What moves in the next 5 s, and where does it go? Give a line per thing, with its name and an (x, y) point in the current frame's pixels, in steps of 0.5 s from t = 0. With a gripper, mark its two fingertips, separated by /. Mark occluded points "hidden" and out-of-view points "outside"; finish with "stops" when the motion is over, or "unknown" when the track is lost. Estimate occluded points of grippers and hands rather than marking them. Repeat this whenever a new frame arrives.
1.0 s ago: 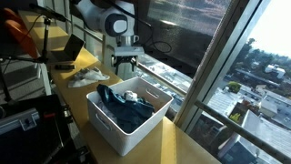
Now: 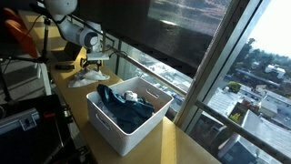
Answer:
white cloth: (88, 77) (88, 78) (90, 79) (99, 80) (114, 76) (127, 69) (135, 74) (132, 89) (131, 96) stops
gripper: (98, 70)/(86, 71) (94, 75)/(82, 76) (93, 79)/(87, 79) (99, 81)/(99, 81) (111, 75)/(111, 75) (124, 62)/(124, 62) (134, 67)/(134, 67) (128, 85)/(128, 85) (132, 92)/(127, 92) (142, 83)/(128, 83) (135, 68)/(119, 69)

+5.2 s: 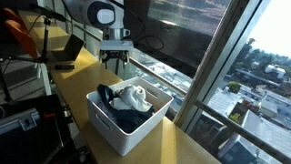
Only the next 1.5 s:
gripper: (124, 68)/(108, 69) (110, 70)/(95, 71) stops

